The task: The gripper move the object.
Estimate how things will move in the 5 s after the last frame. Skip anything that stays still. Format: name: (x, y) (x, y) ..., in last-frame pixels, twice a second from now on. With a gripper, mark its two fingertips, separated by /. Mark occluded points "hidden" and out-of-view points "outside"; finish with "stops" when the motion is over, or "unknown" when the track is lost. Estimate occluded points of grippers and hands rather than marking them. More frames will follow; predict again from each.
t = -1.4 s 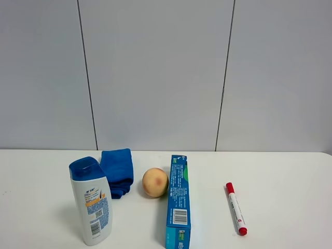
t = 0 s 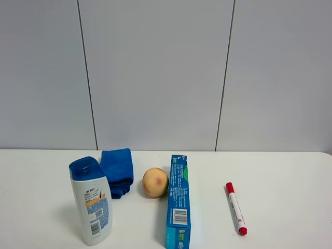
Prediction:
black robot gripper: outside outside (30, 163)/(28, 161) (51, 168)/(48, 165) (68, 184)/(43, 169) (79, 210)/(41, 180) (88, 228)/(52, 191) (101, 233)/(65, 198) (102, 225)/(64, 194) (108, 225)/(71, 194) (105, 209)/(67, 181)

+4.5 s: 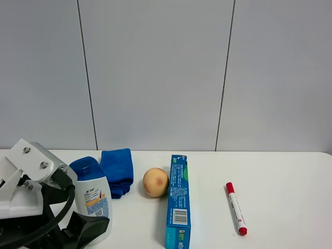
black robot gripper: (108, 225)/(71, 194) (104, 208)/(67, 180) (105, 206)/(68, 179) (106, 208)/(70, 181) (110, 209)/(75, 182) (115, 210)/(81, 183) (118, 209)/(84, 183) (119, 208)/(84, 183) (117, 204)/(85, 184) (116, 200)/(85, 185) (113, 198)/(88, 186)

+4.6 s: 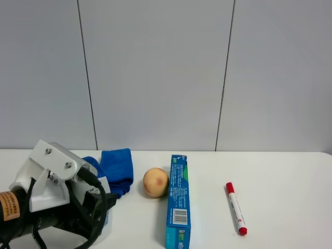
white shampoo bottle with blue cap: (92, 200) (91, 200) (90, 195) (89, 186) (107, 157) (139, 103) (165, 95) (186, 101) (197, 107) (208, 113) (209, 120)
black robot gripper: (116, 199)/(85, 185) (113, 197)/(88, 186) (111, 192)/(88, 182) (110, 182)/(87, 173) (127, 156)/(105, 148) (158, 101)/(137, 98) (186, 94)/(166, 91) (208, 102)/(190, 98) (220, 108)/(203, 104) (231, 114)/(216, 110) (229, 122)/(217, 117)

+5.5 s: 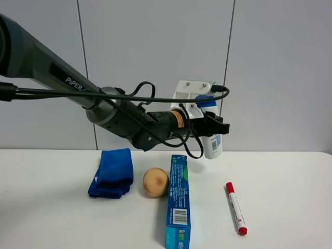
white shampoo bottle with blue cap: (210, 127) (205, 138) (207, 142) (209, 146) (209, 149) (209, 150) (209, 151) stops
black robot gripper: (229, 129)/(220, 123) (223, 142)/(216, 135) (224, 149)/(220, 139) (224, 156)/(223, 143) (224, 160)/(223, 147) (224, 160)/(222, 148) (224, 158)/(223, 147) (226, 151)/(225, 142) (229, 136)/(226, 127) (231, 122)/(226, 113) (226, 108)/(219, 98)

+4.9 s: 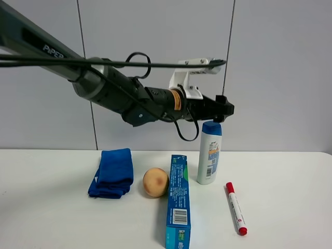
black robot gripper: (233, 109)/(226, 100) (186, 101)/(180, 89) (139, 93)/(134, 78) (59, 84)/(48, 69) outside outside outside outside outside outside outside

